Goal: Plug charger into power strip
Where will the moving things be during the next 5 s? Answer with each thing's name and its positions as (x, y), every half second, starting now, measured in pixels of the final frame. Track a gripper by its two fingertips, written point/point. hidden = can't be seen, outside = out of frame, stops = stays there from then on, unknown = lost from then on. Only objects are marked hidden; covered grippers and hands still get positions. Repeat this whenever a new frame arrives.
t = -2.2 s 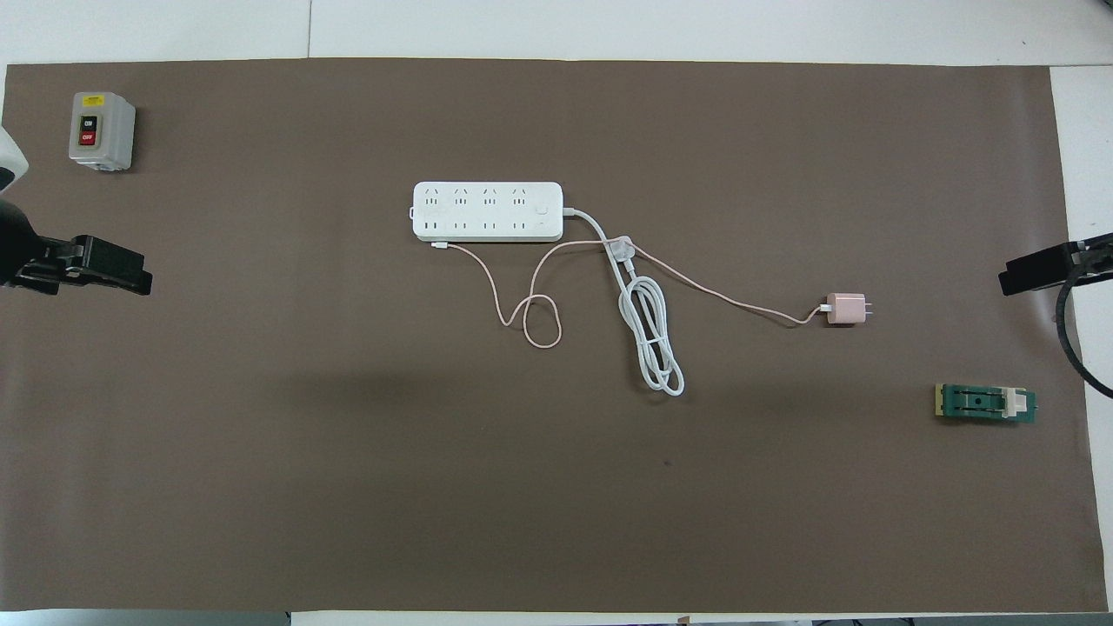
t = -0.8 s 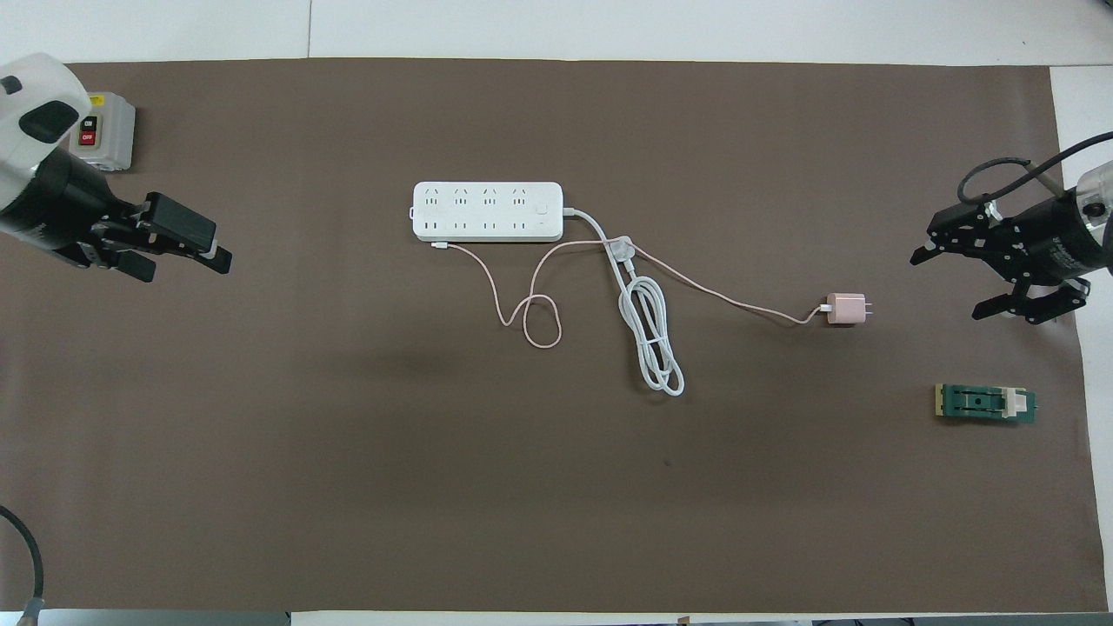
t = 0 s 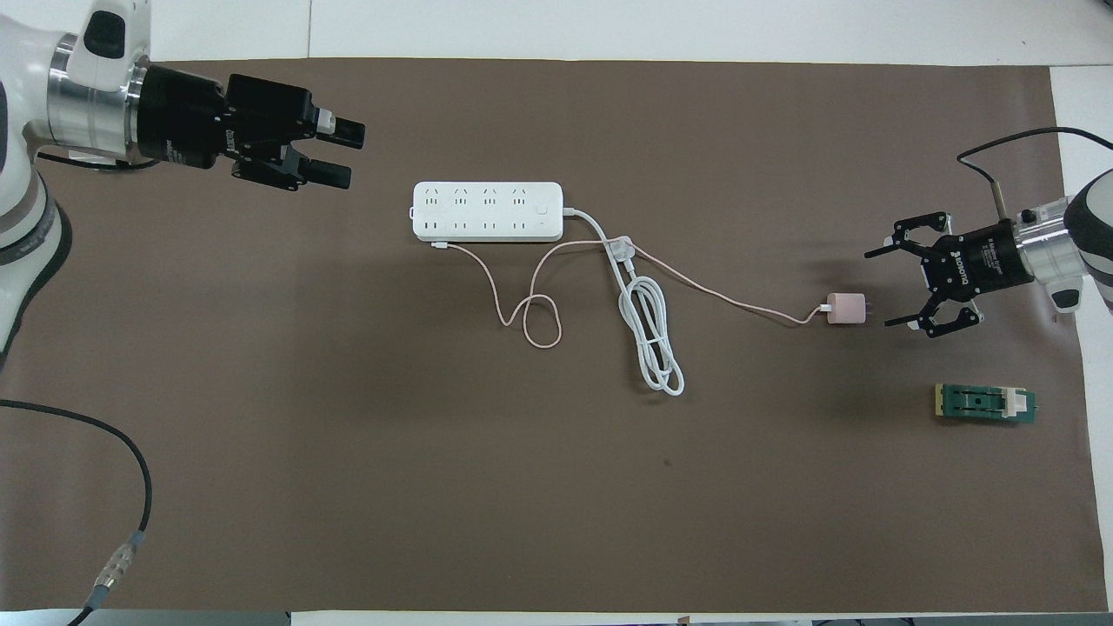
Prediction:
pink charger: (845, 308) (845, 308) (845, 308) (844, 310) (839, 301) (763, 243) (691, 217) (546, 224) (479, 225) (471, 224) (470, 224)
left gripper: (350, 177)/(364, 134) (408, 174)/(399, 133) (456, 254)/(438, 222) (468, 270)/(450, 242) (462, 263)/(444, 237) (456, 259)/(442, 235) (456, 259)/(442, 235) (464, 253)/(450, 229) (472, 254)/(458, 229) (477, 250)/(466, 230) (481, 246)/(474, 231)
right gripper: (864, 256)/(885, 323) (850, 268)/(867, 334) (843, 277)/(858, 342) (836, 290)/(845, 333) (831, 283)/(839, 320) (753, 224)/(762, 265) (681, 196)/(688, 239) (540, 201)/(544, 246) (475, 202)/(479, 247) (467, 201)/(471, 248) (466, 200)/(470, 249)

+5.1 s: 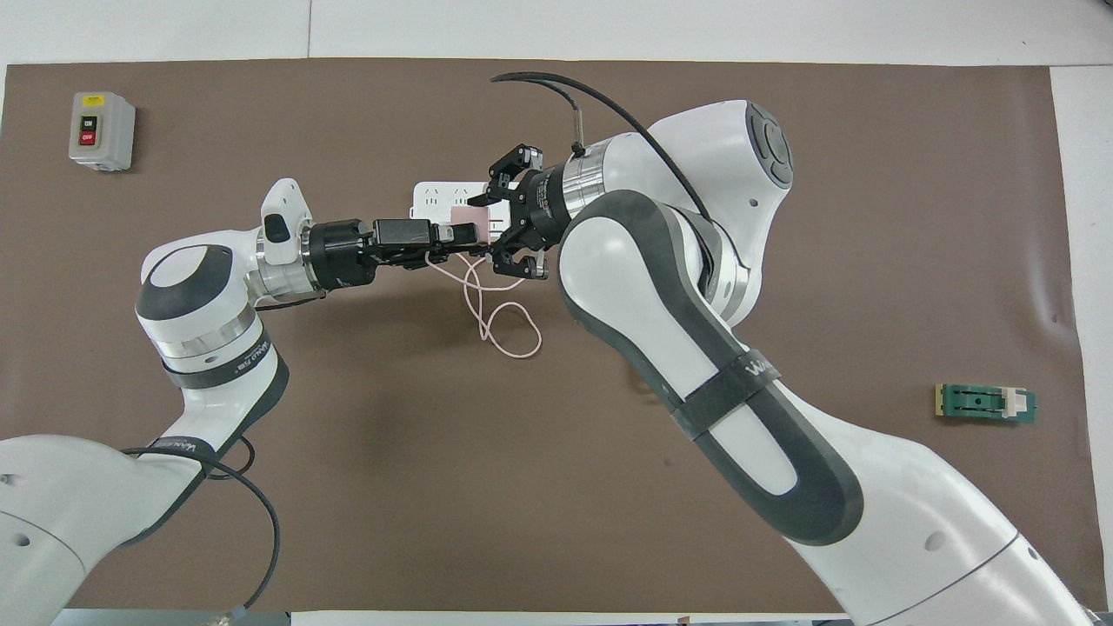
pink charger: (470, 224) (416, 213) (347, 212) (215, 257) (166, 274) (148, 257) (158, 241) (188, 245) (276, 201) (361, 194) hidden
left gripper: (482, 245)/(475, 231) (428, 227)/(423, 220) (357, 221)/(353, 219) (225, 268)/(221, 263) (175, 283)/(172, 279) (157, 267)/(157, 260) (164, 253)/(172, 240) (184, 263)/(207, 238) (274, 218)/(291, 191) (358, 211)/(371, 182) (410, 217)/(417, 188)
right gripper: (466, 200)/(470, 249) (572, 171)/(583, 239) (681, 155)/(704, 236) (789, 200)/(852, 254) (870, 217)/(914, 220) (946, 255)/(952, 233) (992, 294)/(1001, 274) (1002, 304)/(1010, 283) (1002, 297)/(1010, 278) stops

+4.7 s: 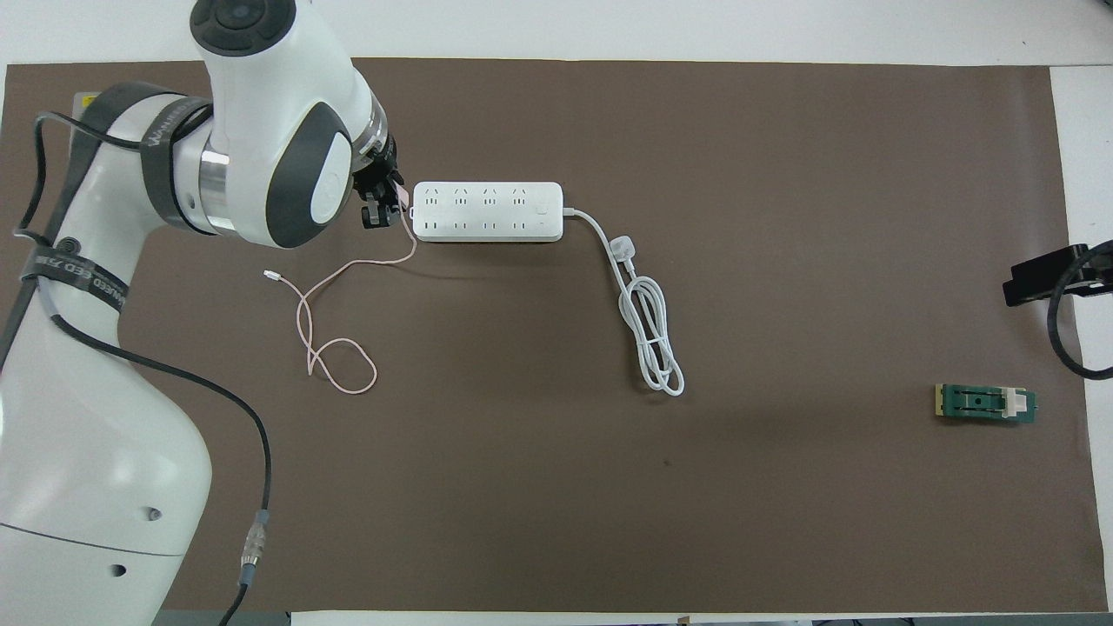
left gripper: (393, 212)/(403, 183) (423, 221)/(428, 191) (430, 223)/(433, 193) (435, 223)/(439, 193) (437, 223)/(440, 193) (437, 223)/(440, 194) (437, 224)/(440, 195) (437, 226)/(440, 196) (437, 226)/(440, 197) (435, 229)/(438, 200) (431, 239)/(438, 190)

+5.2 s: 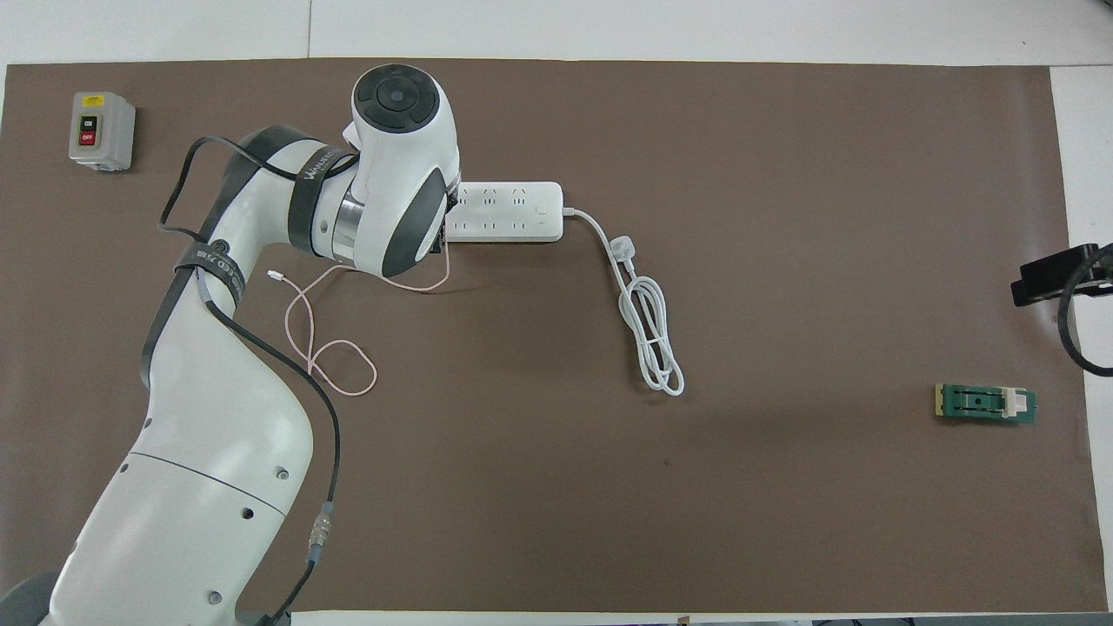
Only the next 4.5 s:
left gripper: (430, 243)/(438, 186) (381, 242)/(391, 160) (320, 236)/(345, 156) (222, 227)/(272, 155) (104, 201)/(122, 158) (73, 204)/(59, 176) (102, 242)/(90, 214) (137, 257)/(127, 231) (156, 259)/(147, 235) (162, 271)/(155, 249)

